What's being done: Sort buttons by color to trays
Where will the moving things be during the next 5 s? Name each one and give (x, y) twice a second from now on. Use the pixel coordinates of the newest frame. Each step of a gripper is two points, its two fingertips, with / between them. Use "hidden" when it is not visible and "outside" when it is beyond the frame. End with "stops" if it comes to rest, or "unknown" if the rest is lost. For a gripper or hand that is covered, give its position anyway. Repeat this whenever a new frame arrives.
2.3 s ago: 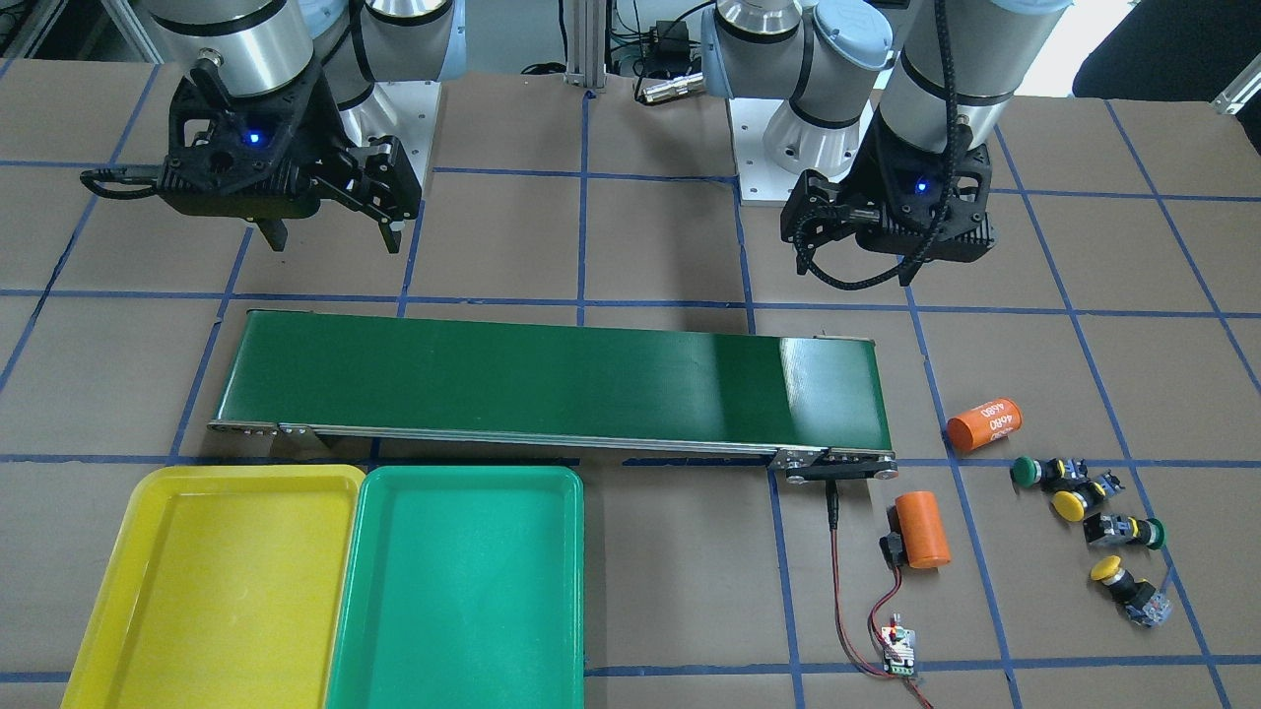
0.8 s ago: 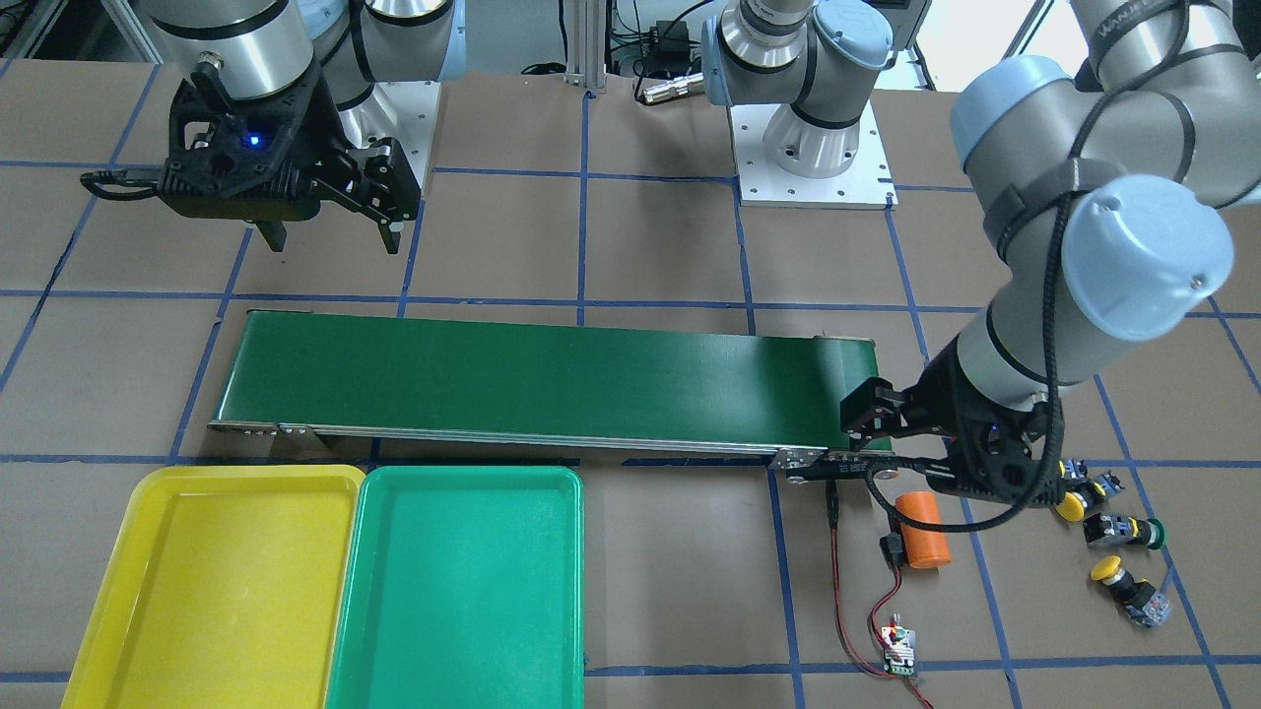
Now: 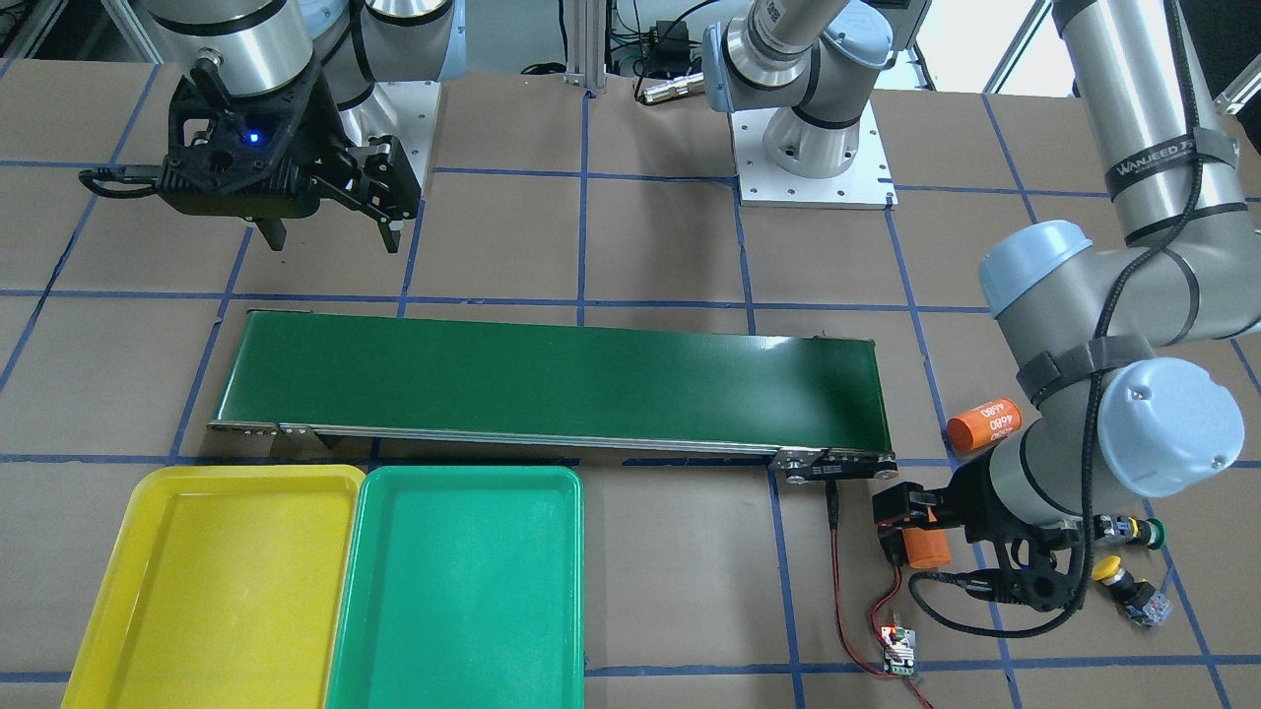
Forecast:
plain orange cylinder: (922, 530) (922, 530) (924, 530) (947, 534) (924, 472) (867, 395) (821, 386) (775, 376) (748, 372) (735, 372) (721, 372)
robot's left gripper: (962, 532)/(882, 524) (976, 529)/(906, 525) (957, 536)/(896, 532) (953, 536)/(916, 528) (966, 491)/(930, 464) (870, 411)/(851, 377) (787, 395)/(778, 360) (777, 397)/(765, 354) (892, 414)/(857, 349) (1007, 436)/(967, 371) (1013, 451)/(979, 389)

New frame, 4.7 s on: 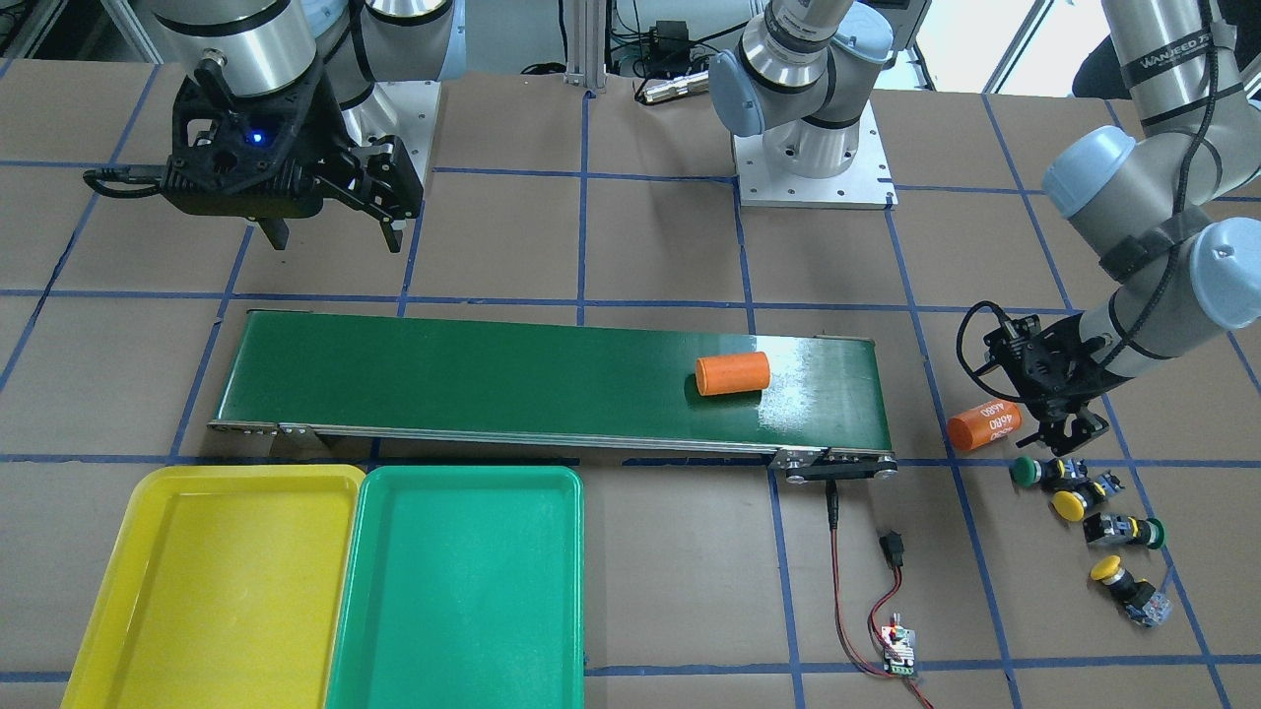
plain orange cylinder: (731, 372) (717, 372) (702, 372) (688, 372) (673, 371) (659, 370) (645, 370) (630, 370) (616, 369) (601, 368) (588, 368)
orange cylinder marked 4680: (985, 423) (985, 423) (985, 423) (985, 407) (936, 382) (850, 364) (813, 370) (793, 373) (781, 373) (769, 374) (756, 374)
robot's left gripper: (1016, 440)/(978, 376) (1007, 455)/(974, 394) (987, 457)/(958, 402) (978, 435)/(960, 403) (959, 405)/(942, 371) (836, 382)/(825, 347) (812, 393)/(799, 353) (884, 412)/(854, 348) (1056, 449)/(1009, 384) (1162, 540)/(1111, 468) (1212, 626)/(1178, 547)

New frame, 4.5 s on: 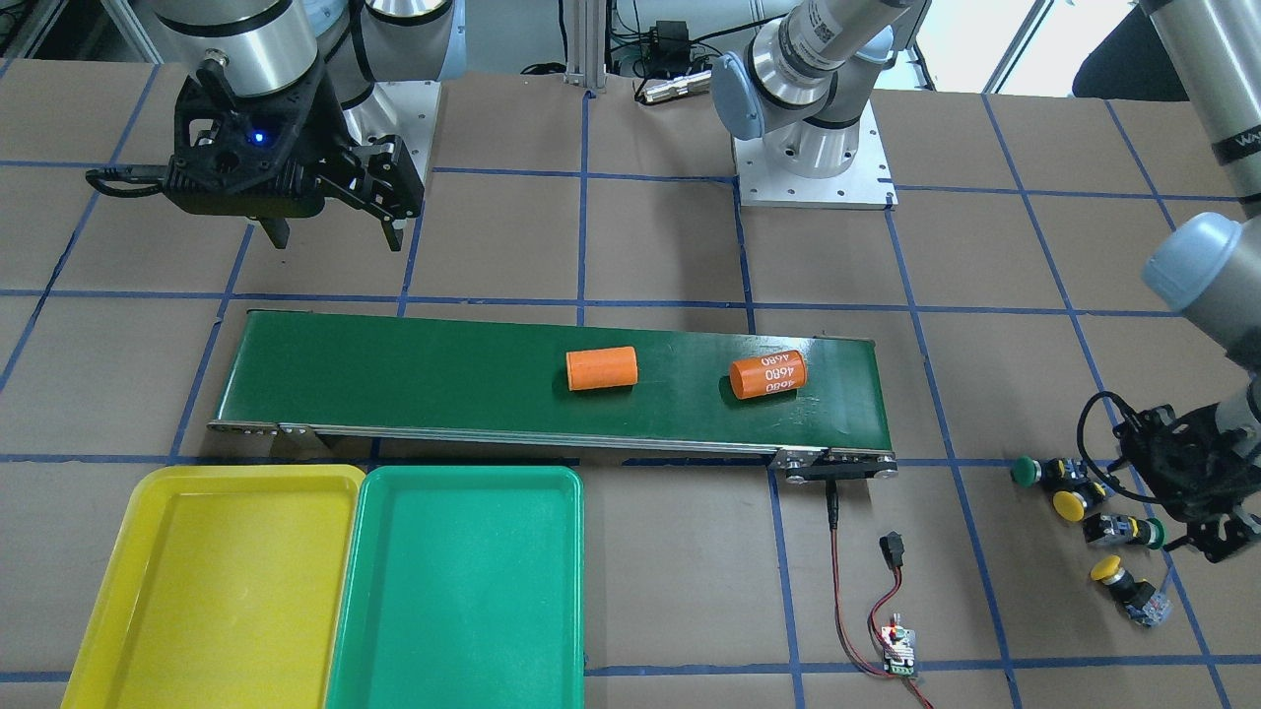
plain orange cylinder: (601, 368) (588, 368) (575, 367) (562, 366) (547, 366) (531, 364) (519, 363) (507, 363) (491, 362) (475, 362) (461, 360)
orange cylinder marked 4680: (768, 374) (756, 373) (743, 373) (729, 372) (715, 372) (701, 372) (689, 371) (677, 371) (661, 370) (645, 370) (632, 370)
yellow push button: (1131, 591) (1131, 591) (1131, 591) (1131, 591) (1131, 591) (1131, 591) (1135, 588) (1139, 586) (1069, 527) (958, 445) (865, 386)
robot's left gripper: (1165, 543)/(1114, 471) (1212, 628)/(1179, 549) (1178, 661)/(1155, 583) (1153, 661)/(1134, 586) (1161, 656)/(1141, 579) (1158, 655)/(1140, 578) (1130, 637)/(1117, 575) (1141, 616)/(1133, 577) (1064, 557)/(1057, 516) (963, 449)/(952, 411) (864, 412)/(850, 378)
robot's right gripper: (394, 242)/(289, 240) (394, 242)/(289, 240) (394, 243)/(290, 241) (396, 248)/(293, 247) (401, 254)/(300, 252) (443, 284)/(352, 285) (490, 263)/(408, 285) (450, 257)/(385, 298) (378, 281)/(326, 333) (342, 298)/(313, 358) (335, 300)/(319, 360)

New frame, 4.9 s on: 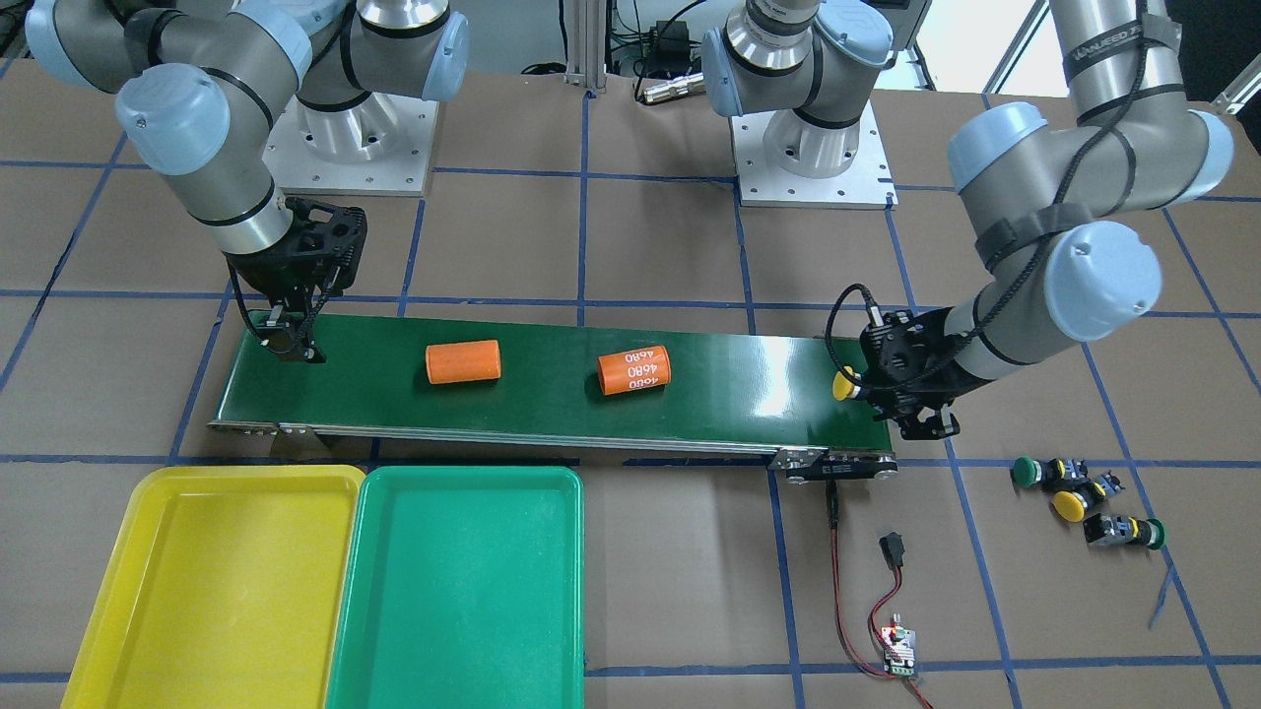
plain orange cylinder: (463, 360) (448, 360) (433, 359) (418, 358) (403, 358) (389, 357) (377, 356) (365, 355) (350, 354) (333, 353) (316, 353)
orange cylinder marked 4680: (634, 370) (620, 370) (606, 369) (591, 368) (577, 367) (562, 367) (546, 366) (534, 365) (520, 364) (504, 364) (489, 364)
yellow push button: (869, 386) (840, 387) (811, 387) (782, 388) (769, 388) (755, 388) (741, 388) (730, 387) (715, 385) (699, 385) (684, 384)
green push button with yellow band: (1125, 532) (1125, 532) (1125, 532) (1125, 532) (1125, 532) (1125, 532) (1125, 532) (1125, 532) (1133, 531) (1147, 530) (1111, 506)
robot's left gripper: (876, 415)/(863, 380) (822, 410)/(808, 377) (857, 427)/(824, 363) (1029, 451)/(981, 383) (1176, 528)/(1128, 453) (1231, 596)/(1193, 519) (1173, 588)/(1152, 515) (1157, 572)/(1137, 500) (1145, 569)/(1129, 502) (1138, 554)/(1131, 529) (1153, 535)/(1144, 508)
robot's right gripper: (335, 298)/(319, 359) (335, 311)/(313, 372) (350, 318)/(333, 379) stops

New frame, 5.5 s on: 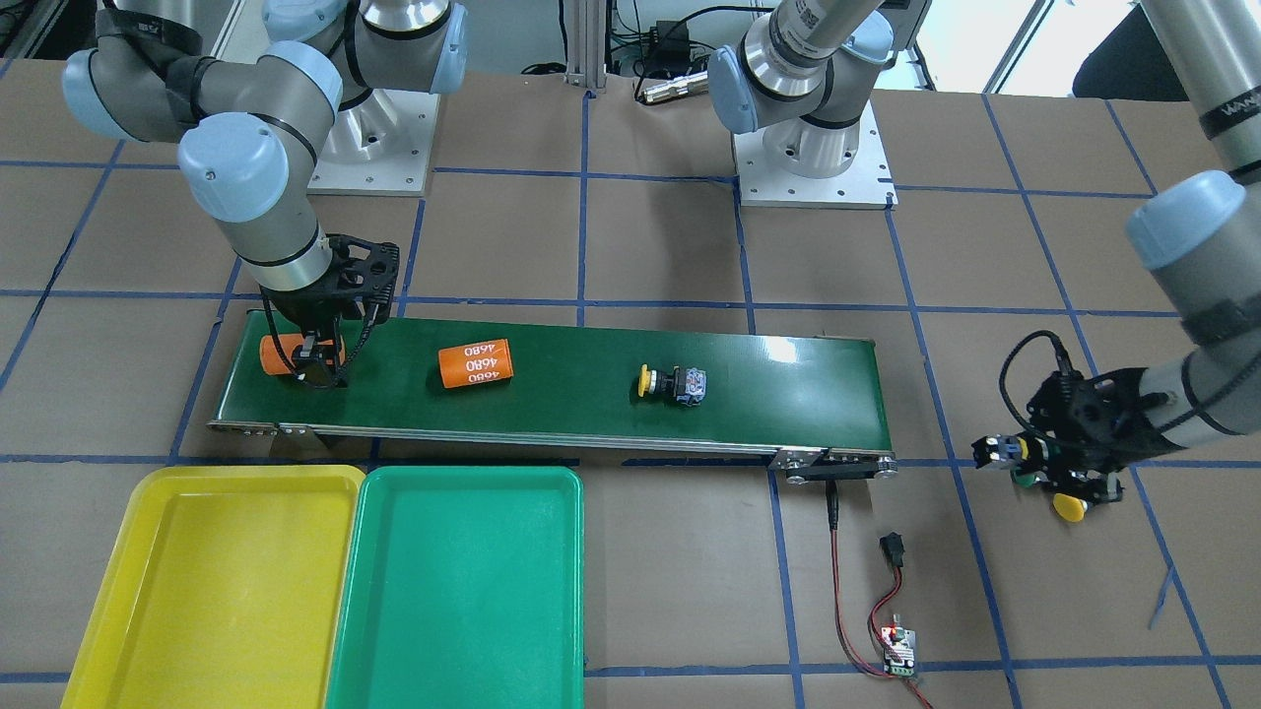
plain orange cylinder: (299, 353) (283, 351) (267, 349) (254, 349) (243, 349) (211, 371) (176, 396) (149, 407) (135, 401) stops
orange cylinder marked 4680: (475, 362) (459, 362) (444, 361) (431, 360) (419, 359) (404, 358) (389, 357) (374, 356) (360, 355) (345, 354) (330, 354)
yellow push button: (672, 384) (657, 382) (643, 382) (629, 382) (616, 382) (600, 381) (584, 381) (569, 380) (555, 378) (541, 378) (527, 377)
green push button with yellow band: (1013, 451) (892, 386) (840, 387) (814, 391) (803, 392) (788, 392) (773, 392) (758, 391) (744, 390) (730, 390) (716, 390)
green push button: (1050, 473) (1050, 473) (1050, 473) (1050, 473) (1050, 473) (1050, 473) (1050, 473) (1049, 473) (1047, 473) (981, 443) (898, 406)
robot's left gripper: (1017, 469)/(1009, 442) (900, 399)/(891, 374) (838, 397)/(828, 374) (855, 423)/(834, 379) (1015, 457)/(972, 397) (1087, 499)/(1052, 434) (1067, 500)/(1045, 432) (1045, 497)/(1025, 431) (1029, 489)/(1018, 451) (1027, 468)/(1020, 444) (913, 396)/(907, 371)

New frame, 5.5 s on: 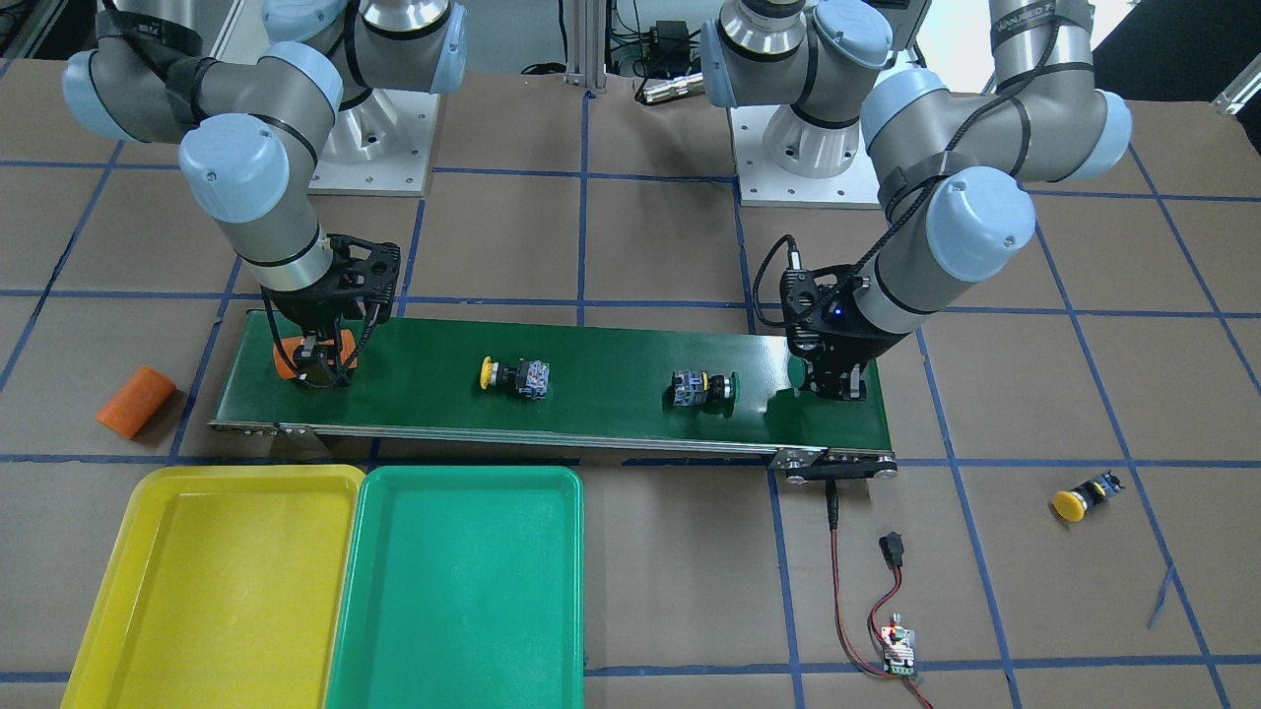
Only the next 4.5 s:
plain orange cylinder: (136, 402) (136, 402) (136, 402) (136, 402) (136, 402) (136, 402) (136, 402) (101, 395) (66, 388) (31, 380)
orange cylinder marked 4680: (315, 354) (299, 354) (285, 353) (271, 352) (258, 350) (245, 348) (233, 347) (213, 379) (194, 413) (174, 446)
yellow push button: (514, 376) (503, 376) (490, 376) (476, 375) (463, 374) (450, 373) (438, 372) (425, 372) (412, 371) (398, 370)
green push button with yellow band: (703, 390) (693, 388) (679, 387) (666, 387) (652, 386) (639, 385) (627, 384) (614, 383) (602, 383) (590, 382)
green push button: (820, 370) (791, 383) (776, 383) (763, 383) (751, 382) (738, 381) (725, 380) (713, 380) (700, 380) (688, 380)
yellow push button: (1088, 496) (1088, 496) (1088, 496) (1088, 496) (1088, 496) (1089, 496) (1090, 496) (996, 458) (901, 419) (805, 379)
robot's left gripper: (807, 384)/(803, 360) (805, 406)/(795, 353) (936, 443)/(908, 375) (1102, 503)/(1051, 437) (1149, 531)/(1094, 471) (1119, 523)/(1072, 466) (1093, 507)/(1074, 483) (1018, 444)/(999, 424) (864, 387)/(848, 366) (810, 389)/(800, 366)

